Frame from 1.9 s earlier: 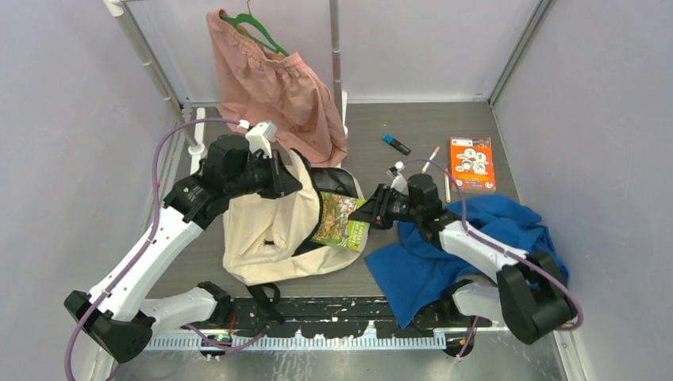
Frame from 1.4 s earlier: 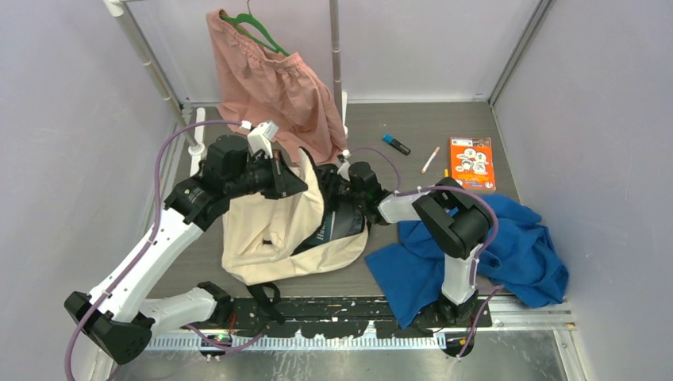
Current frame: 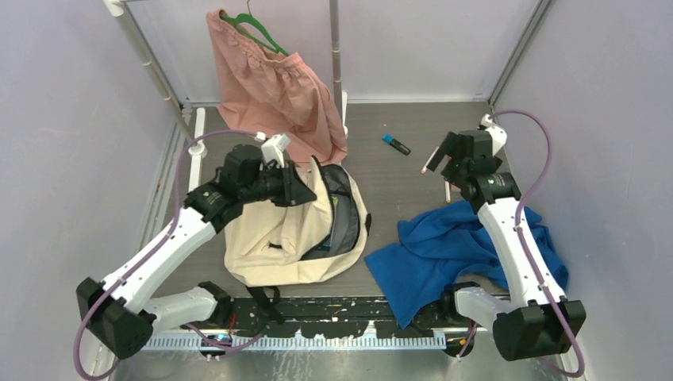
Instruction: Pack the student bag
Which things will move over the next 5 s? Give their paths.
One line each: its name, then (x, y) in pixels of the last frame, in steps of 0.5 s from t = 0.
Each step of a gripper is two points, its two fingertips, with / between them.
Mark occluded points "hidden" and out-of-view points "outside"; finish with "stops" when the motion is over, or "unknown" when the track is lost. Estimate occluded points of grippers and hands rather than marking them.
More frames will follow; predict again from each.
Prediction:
orange book: (472, 164) (472, 164) (472, 164) (463, 163) (452, 160) (453, 162) (459, 164) (442, 167) (389, 183) (354, 193) (353, 192)
white marker with yellow cap: (447, 185) (447, 185) (447, 185) (434, 180) (418, 174) (413, 171) (412, 169) (412, 169) hidden hidden hidden
robot's left gripper: (314, 197)/(317, 197) (309, 204)/(334, 208) (304, 214)/(329, 217) (307, 212)/(331, 214) (311, 211)/(336, 213) (315, 213)/(339, 215) (316, 210)/(340, 212) (304, 200)/(331, 205) (306, 199)/(325, 193) (322, 205)/(332, 189) (327, 205)/(334, 187)
robot's right gripper: (433, 163)/(463, 179) (465, 152)/(491, 170) (476, 165)/(500, 181) (466, 164)/(487, 181) (456, 173)/(463, 180) (461, 173)/(462, 174) (474, 169)/(476, 172) (471, 154)/(473, 157) (385, 174)/(387, 175) (365, 178)/(368, 179) (366, 179)/(368, 180)

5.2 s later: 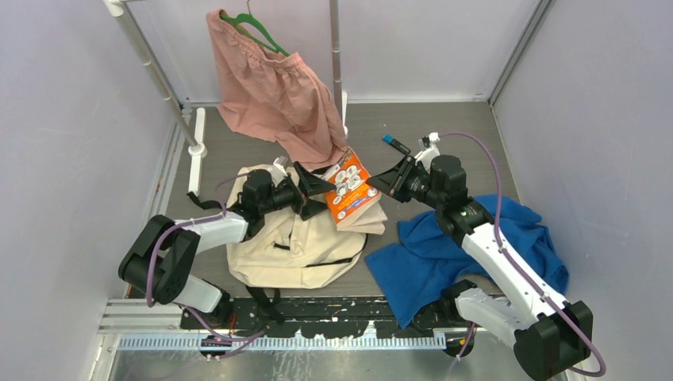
orange book: (353, 192) (350, 192) (342, 186) (332, 164) (336, 159) (338, 156) (337, 161) (340, 172) (365, 173) (385, 163) (384, 170)
robot's left gripper: (329, 206)/(336, 187) (338, 194)/(341, 187) (328, 181)/(330, 177) (320, 160)/(322, 157) (324, 156)/(325, 153) (326, 152)/(328, 148) (323, 164)/(325, 160) (324, 166)/(325, 163) (312, 176)/(324, 166) (334, 200)/(354, 226) (368, 203)/(386, 235)
robot's right gripper: (368, 180)/(370, 181) (369, 186)/(371, 188) (380, 187)/(395, 205) (372, 177)/(373, 197) (360, 178)/(358, 196) (350, 181)/(350, 199) (352, 175)/(349, 187) (354, 182)/(353, 187) (374, 186)/(376, 191) (396, 170)/(401, 177) (394, 177)/(399, 184)

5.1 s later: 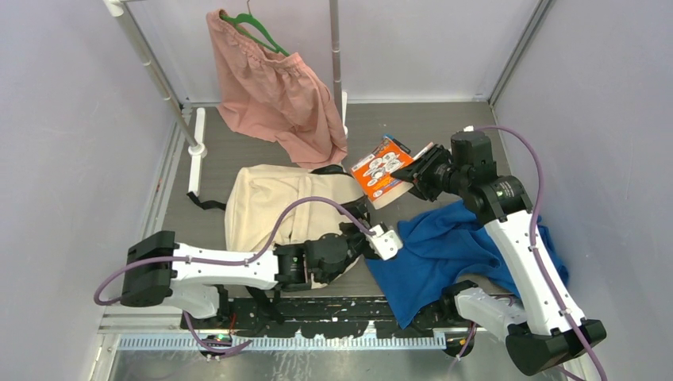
orange book: (384, 173) (377, 172) (375, 172) (377, 187) (324, 146) (339, 148) (358, 151) (395, 159) (438, 179) (447, 194) (425, 192)
robot's left gripper: (369, 198)/(388, 228) (366, 179)/(387, 205) (379, 184)/(394, 205) (378, 189)/(384, 197) (308, 139)/(315, 139) (313, 138)/(313, 133) (313, 137)/(312, 132) (302, 157)/(311, 139) (333, 201)/(365, 210) (348, 218)/(366, 227) (337, 198)/(337, 198)
robot's right gripper: (393, 175)/(398, 182) (388, 178)/(392, 185) (385, 178)/(389, 186) (379, 171)/(392, 194) (383, 166)/(400, 182) (369, 167)/(369, 177) (361, 162)/(358, 165) (367, 168)/(368, 172) (443, 189)/(451, 194) (449, 197)/(457, 202) (433, 195)/(441, 199)

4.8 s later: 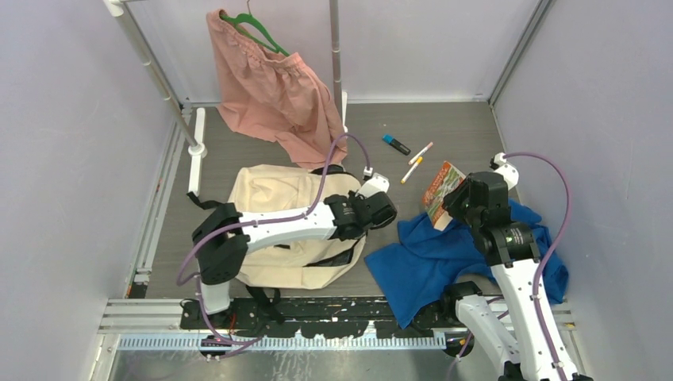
orange book: (446, 194) (393, 191) (346, 197) (318, 201) (310, 204) (307, 204) (303, 203) (301, 202) hidden hidden hidden
robot's left gripper: (352, 216)/(352, 217) (287, 168)/(288, 168) (306, 176)/(306, 176) (306, 176)/(307, 176) (305, 176)/(306, 176) (308, 176)/(308, 176) (308, 177)/(309, 177) (311, 181)/(312, 181) (309, 188)/(326, 185) (268, 205)/(291, 200) (260, 229)/(280, 223)
robot's right gripper: (447, 197)/(455, 202) (401, 191)/(406, 193) (351, 203)/(355, 206) (319, 197)/(324, 200) (310, 190)/(328, 199) (337, 195)/(344, 198) (344, 207)/(344, 207) (316, 195)/(317, 195) (359, 185)/(368, 188) (375, 197)/(396, 204) (348, 197)/(352, 197)

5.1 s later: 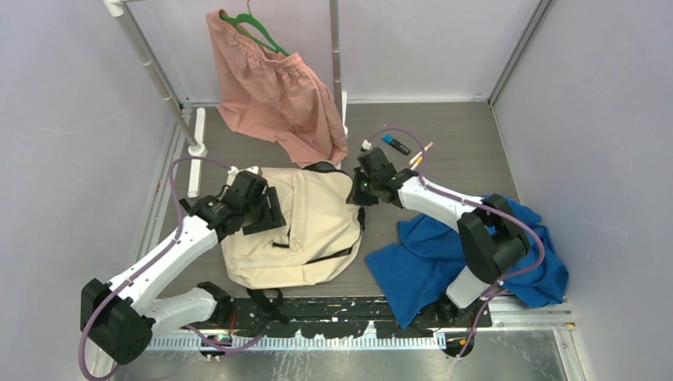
robot's left gripper: (265, 227)/(284, 222) (283, 230)/(301, 228) (275, 212)/(293, 210) (248, 215)/(266, 210) (263, 221)/(280, 217) (283, 234)/(302, 238) (280, 227)/(296, 230) (286, 223)/(287, 223) (283, 213)/(284, 213) (289, 215)/(290, 215) (290, 218)/(291, 218)
robot's right gripper: (350, 201)/(351, 201) (354, 209)/(373, 212) (326, 198)/(332, 199) (294, 208)/(295, 208) (311, 214)/(312, 214) (312, 219)/(313, 219) (313, 219)/(314, 219) (314, 218)/(316, 218) (330, 197)/(342, 198) (411, 168)/(427, 176) (407, 171)/(420, 176)

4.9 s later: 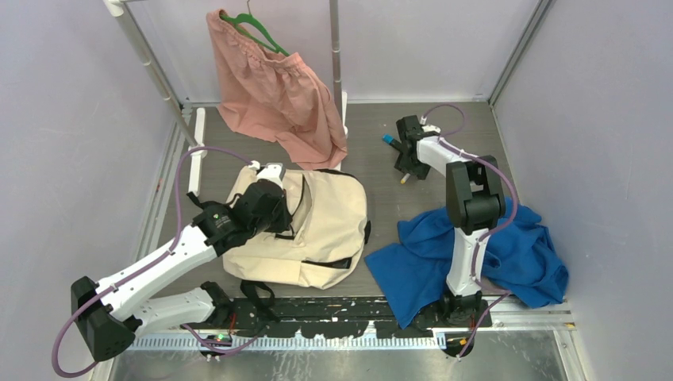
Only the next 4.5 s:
white marker with yellow cap: (412, 169) (398, 174) (384, 178) (344, 195) (310, 207) (302, 208) hidden hidden (290, 215) (289, 215)
robot's right gripper: (406, 171)/(421, 177) (415, 178)/(415, 179) (409, 179)/(411, 180) (330, 225)/(332, 225) (309, 210)/(311, 211) (302, 208)/(304, 209) (287, 202)/(303, 207) (326, 177)/(344, 181) (415, 158)/(432, 168) (419, 143)/(432, 153)

